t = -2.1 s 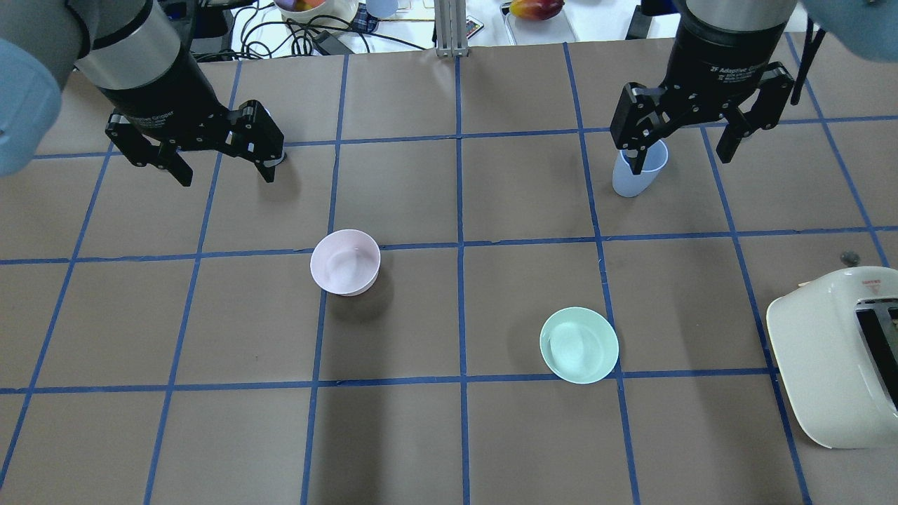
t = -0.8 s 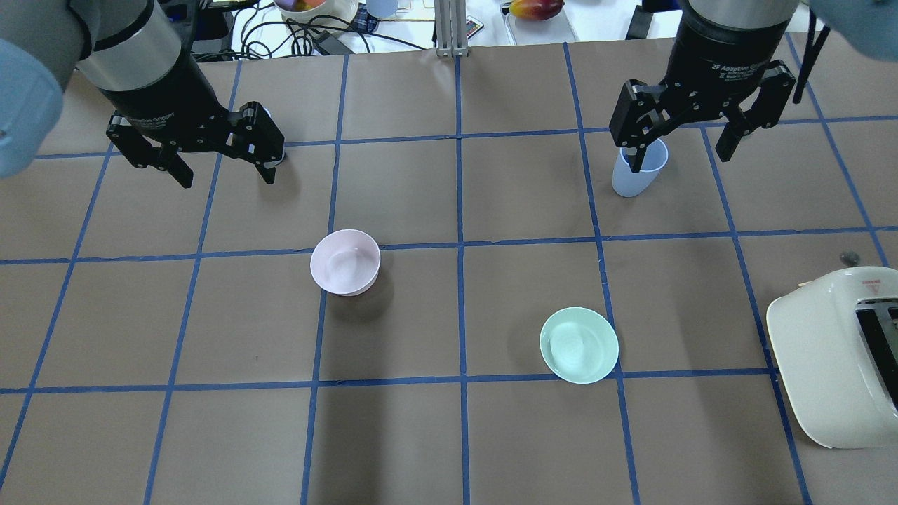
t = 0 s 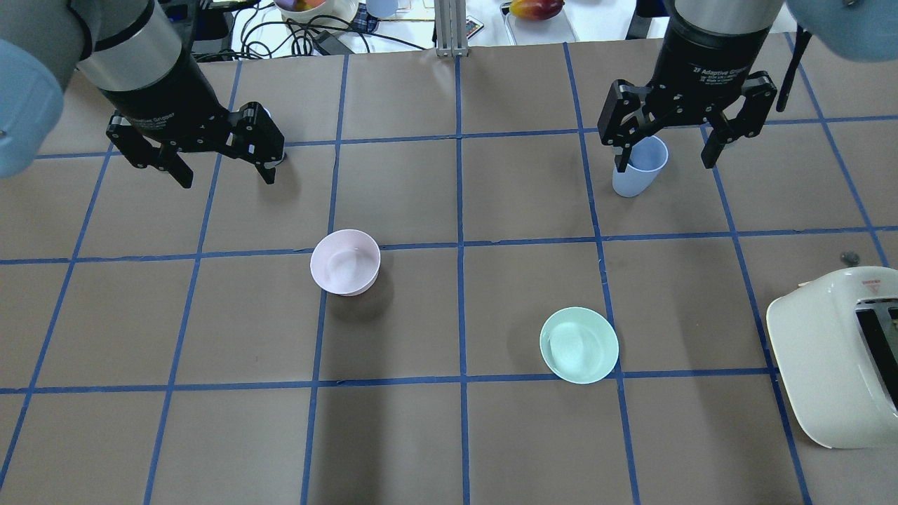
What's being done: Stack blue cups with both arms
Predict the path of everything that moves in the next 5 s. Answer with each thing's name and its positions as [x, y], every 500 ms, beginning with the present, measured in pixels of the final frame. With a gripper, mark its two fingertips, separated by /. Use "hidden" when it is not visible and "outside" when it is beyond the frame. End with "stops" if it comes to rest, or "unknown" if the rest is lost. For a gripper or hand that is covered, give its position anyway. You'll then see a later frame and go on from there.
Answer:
blue cup: [258, 135] [258, 135] [258, 135] [258, 135] [258, 135] [258, 135] [258, 135] [260, 135] [262, 128] [317, 125] [405, 126]
robot's left gripper: [195, 182]/[270, 178] [194, 182]/[269, 178] [194, 182]/[269, 178] [217, 167]/[284, 165] [232, 116]/[286, 117] [247, 98]/[295, 101] [256, 115]/[300, 119] [270, 127]/[285, 128] [272, 122]/[274, 123] [333, 114]/[335, 114] [423, 115]/[425, 115]
robot's right gripper: [622, 167]/[701, 163] [620, 170]/[698, 166] [619, 173]/[696, 169] [615, 180]/[690, 176] [613, 186]/[687, 181] [609, 181]/[681, 177] [607, 175]/[677, 170] [611, 170]/[680, 164] [632, 165]/[699, 157] [638, 161]/[703, 153] [637, 149]/[699, 139]

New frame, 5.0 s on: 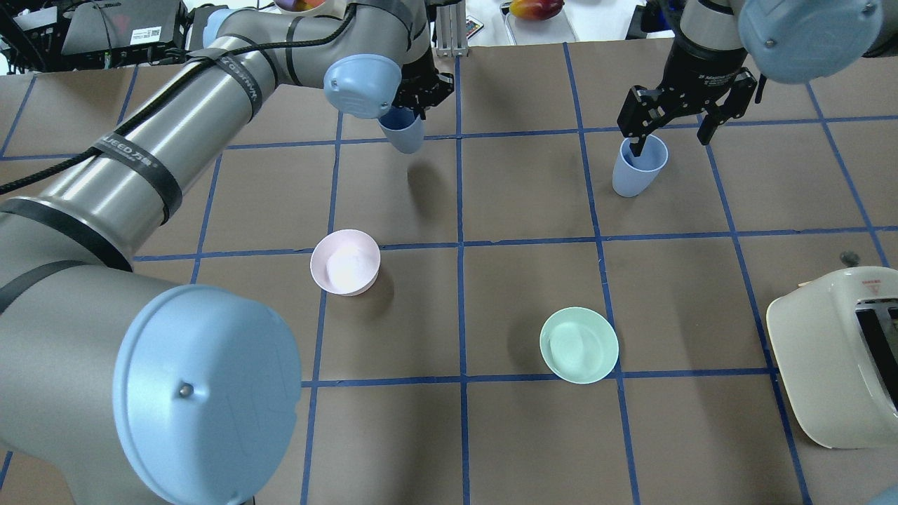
blue cup: [403, 125] [451, 148] [462, 155] stops
blue cup: [640, 164] [640, 164] [640, 164] [640, 164] [641, 164] [642, 168] [643, 174] [642, 157] [596, 129] [540, 119] [514, 117]
robot's left gripper: [420, 114]/[422, 114] [470, 138]/[472, 138] [469, 146]/[482, 146] [435, 136]/[487, 137] [384, 149]/[451, 153] [310, 216]/[386, 222] [285, 220]/[358, 219] [253, 167]/[325, 165] [247, 154]/[319, 149] [245, 164]/[318, 160] [244, 167]/[317, 163]
robot's right gripper: [637, 151]/[699, 140] [664, 138]/[723, 126] [670, 139]/[724, 128] [659, 149]/[709, 138] [655, 162]/[698, 153] [662, 167]/[683, 163] [665, 166]/[670, 165] [671, 149]/[674, 149] [625, 112]/[628, 111] [552, 121]/[554, 121] [517, 121]/[520, 122]

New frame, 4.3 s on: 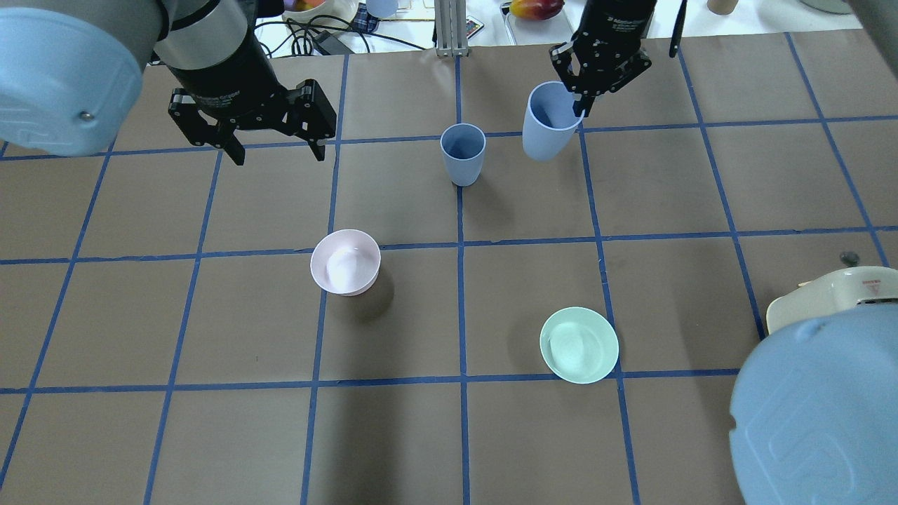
blue cup: [551, 119] [526, 118] [500, 116] [474, 115] [468, 118] [467, 119] [465, 124] [464, 134] stops
robot's right gripper: [579, 113]/[581, 113] [531, 127]/[534, 127] [506, 111]/[509, 111] [498, 109]/[501, 110] [493, 113]/[496, 114] [491, 115]/[493, 115] [491, 115]/[494, 116] [480, 111]/[506, 117] [498, 98]/[545, 102] [570, 109]/[630, 107] [612, 147]/[682, 145]

